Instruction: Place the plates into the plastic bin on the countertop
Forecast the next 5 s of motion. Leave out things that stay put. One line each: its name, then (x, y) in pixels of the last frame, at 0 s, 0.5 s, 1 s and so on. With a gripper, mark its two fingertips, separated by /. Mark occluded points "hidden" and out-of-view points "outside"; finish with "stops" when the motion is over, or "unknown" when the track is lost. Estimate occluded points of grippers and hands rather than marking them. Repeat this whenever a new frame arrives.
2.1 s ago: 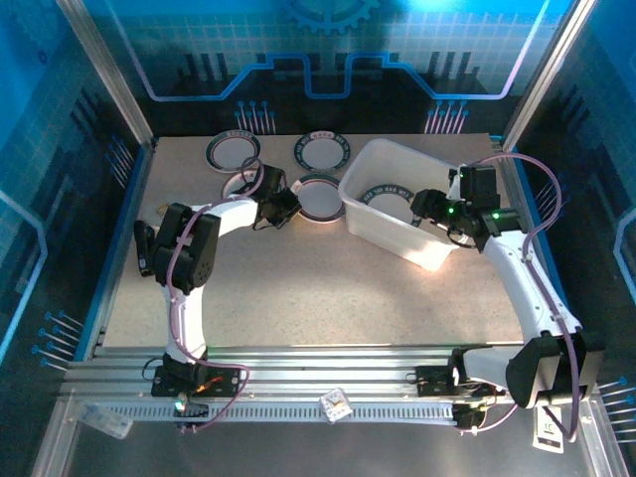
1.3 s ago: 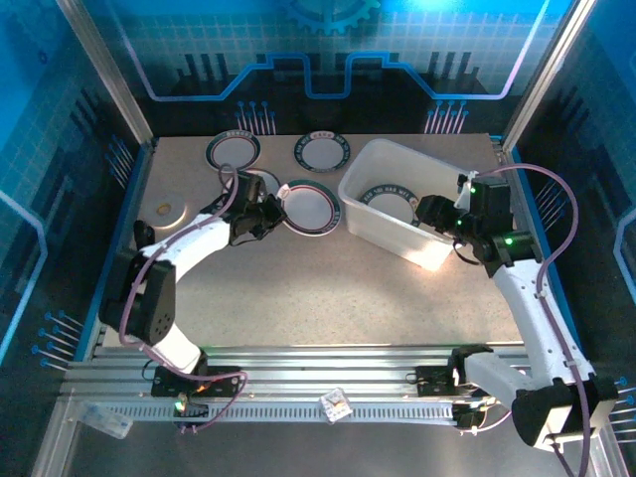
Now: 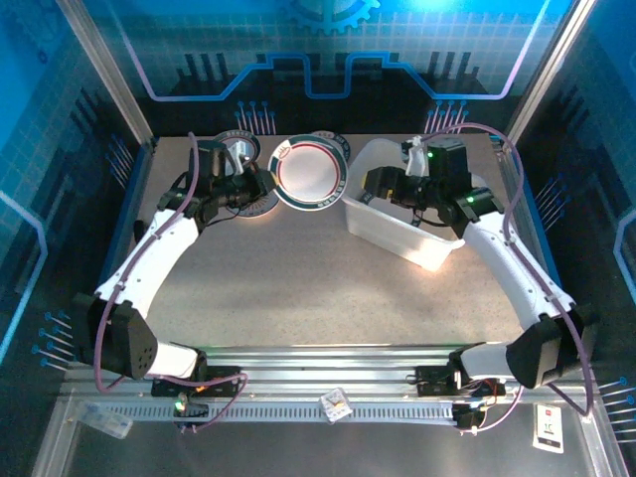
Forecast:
white plate with green and red rim: (308, 173) (316, 173) (323, 174) (332, 176) (357, 172) (383, 169) (395, 177) (401, 187) (397, 195) (393, 203) (391, 208)
robot's left gripper: (276, 182)/(276, 182) (290, 180)/(290, 180) (295, 183)/(296, 182) (291, 187)/(300, 181) (275, 185)/(296, 171) (247, 190)/(269, 172) (251, 202)/(273, 184) (253, 206)/(275, 187) (253, 208)/(275, 190) (253, 211)/(276, 192) (249, 214)/(272, 195)
robot's right gripper: (364, 182)/(378, 187) (356, 180)/(367, 186) (358, 180)/(362, 182) (363, 183)/(364, 184) (387, 179)/(388, 180) (420, 177)/(421, 178) (421, 185)/(422, 186) (425, 197)/(426, 198) (418, 210)/(419, 210) (415, 211)/(422, 218) (413, 205)/(432, 222)

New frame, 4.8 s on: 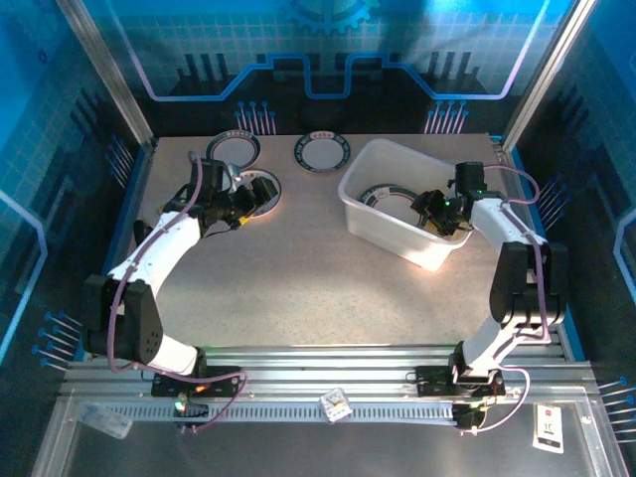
white plate with orange sunburst: (251, 193) (251, 193) (251, 193) (251, 193) (252, 193) (255, 193) (258, 193) (259, 195) (267, 194) (287, 187) (307, 180)
robot's left gripper: (253, 212)/(275, 193) (243, 218)/(267, 199) (225, 231)/(247, 208) (223, 220)/(242, 199) (229, 211)/(243, 194) (233, 210)/(240, 202) (236, 208)/(238, 206) (234, 210)/(234, 209) (238, 205)/(238, 204) (256, 195)/(257, 195) (275, 189)/(275, 189)
robot's right gripper: (414, 209)/(428, 223) (418, 199)/(440, 218) (425, 197)/(451, 214) (424, 200)/(450, 215) (421, 203)/(446, 217) (417, 204)/(442, 218) (419, 204)/(444, 217) (422, 208)/(446, 222) (417, 208)/(440, 221) (379, 200)/(397, 207) (353, 196)/(367, 201)

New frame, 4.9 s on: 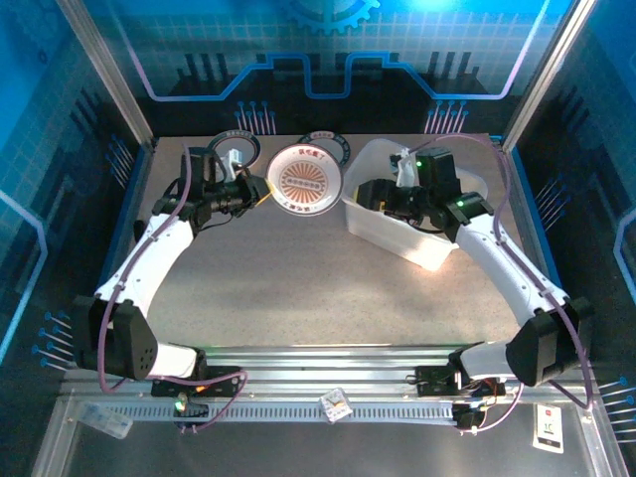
white plate with orange sunburst: (304, 180) (318, 181) (325, 180) (326, 183) (341, 180) (375, 170) (390, 173) (397, 182) (396, 198) (391, 203) (389, 206)
robot's left gripper: (272, 189)/(272, 189) (285, 189)/(285, 189) (291, 187)/(291, 187) (286, 193)/(297, 186) (273, 189)/(296, 175) (244, 191)/(265, 173) (249, 207)/(270, 188) (250, 209)/(270, 189) (251, 210)/(271, 191) (251, 211)/(271, 191) (255, 212)/(276, 193)
robot's right gripper: (356, 196)/(371, 202) (351, 190)/(362, 195) (353, 192)/(357, 194) (355, 193)/(356, 193) (366, 192)/(367, 192) (405, 184)/(405, 184) (412, 190)/(413, 191) (422, 196)/(422, 197) (416, 211)/(417, 211) (409, 214)/(416, 223) (412, 207)/(431, 225)

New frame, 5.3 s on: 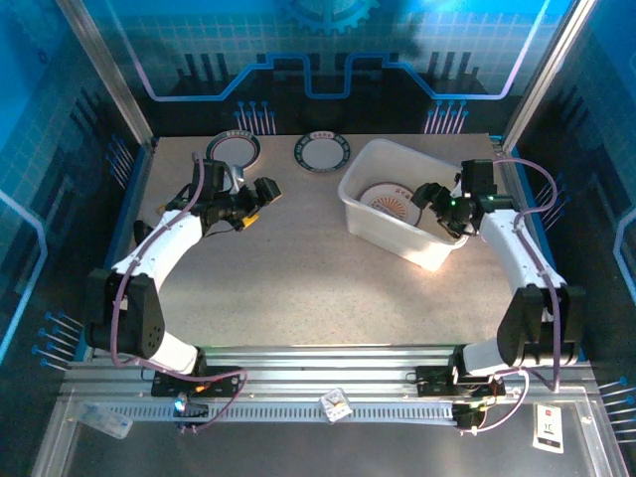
white plate with lettered green rim: (322, 152) (322, 152) (322, 152) (322, 152) (322, 152) (326, 151) (329, 154) (326, 160) (315, 171) (306, 174) (308, 176)
robot's left gripper: (258, 214)/(279, 194) (262, 209)/(284, 188) (280, 193)/(300, 172) (298, 171)/(312, 150) (301, 169)/(315, 151) (307, 167)/(312, 160) (310, 167)/(310, 167) (306, 175)/(306, 174) (289, 182)/(289, 182) (275, 186)/(275, 186) (274, 189)/(274, 189)
robot's right gripper: (416, 201)/(439, 222) (431, 200)/(457, 219) (432, 206)/(457, 223) (426, 203)/(450, 220) (427, 201)/(450, 217) (430, 202)/(454, 218) (429, 208)/(453, 224) (430, 212)/(453, 228) (423, 216)/(446, 231) (385, 213)/(407, 223) (367, 198)/(385, 206)

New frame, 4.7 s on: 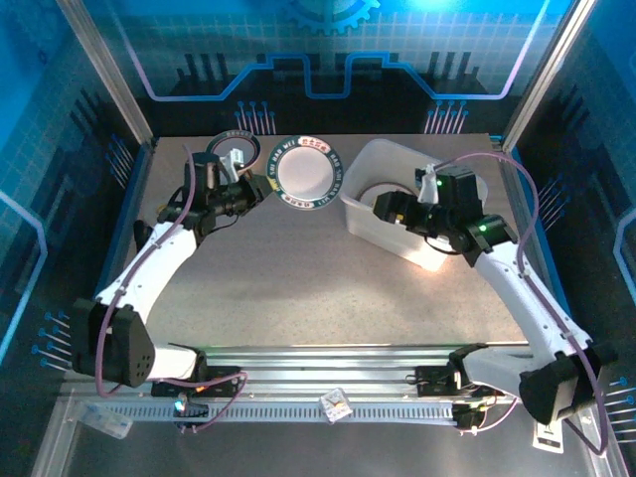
white plate with lettered green rim: (304, 173) (310, 179) (325, 183) (329, 183) (328, 184) (365, 168) (384, 182) (395, 193) (392, 201) (390, 206) (390, 206)
robot's left gripper: (274, 186)/(274, 185) (277, 191)/(278, 191) (290, 193)/(290, 193) (294, 194)/(294, 193) (291, 195)/(300, 188) (256, 179)/(274, 162) (251, 188)/(269, 169) (252, 197)/(270, 177) (252, 201)/(270, 181) (251, 201)/(269, 181) (241, 206)/(261, 185)
robot's right gripper: (376, 206)/(397, 214) (362, 195)/(377, 201) (357, 192)/(367, 197) (358, 189)/(361, 191) (359, 190)/(360, 190) (392, 178)/(393, 179) (423, 182)/(424, 183) (419, 205)/(419, 205) (415, 216)/(416, 217) (407, 212)/(420, 228) (412, 204)/(436, 226)

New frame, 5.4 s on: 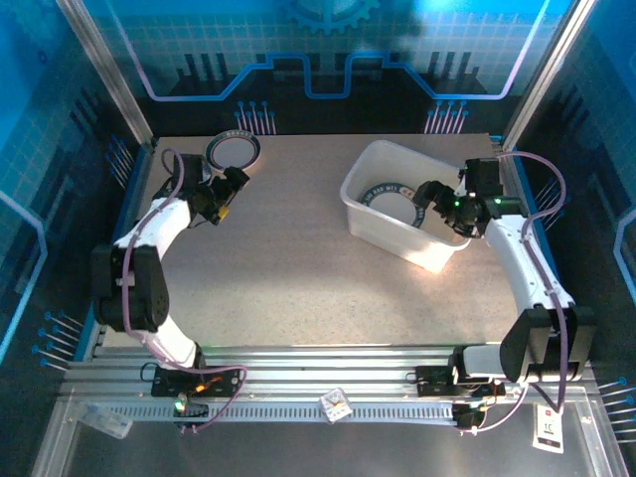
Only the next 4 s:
white plate with green and red rim: (234, 151) (234, 151) (234, 151) (236, 151) (241, 158) (249, 163) (277, 168) (308, 179) (326, 186)
robot's left gripper: (227, 208)/(246, 182) (225, 199)/(240, 174) (223, 176)/(234, 153) (223, 166)/(226, 158) (228, 170)/(229, 169) (233, 180)/(233, 179) (250, 172)/(251, 171) (287, 183)/(288, 182) (305, 190)/(305, 189)
robot's right gripper: (420, 200)/(449, 219) (428, 190)/(458, 206) (424, 190)/(454, 205) (419, 188)/(449, 202) (419, 190)/(449, 203) (419, 200)/(447, 214) (399, 202)/(422, 213) (365, 200)/(383, 209) (360, 192)/(372, 199)

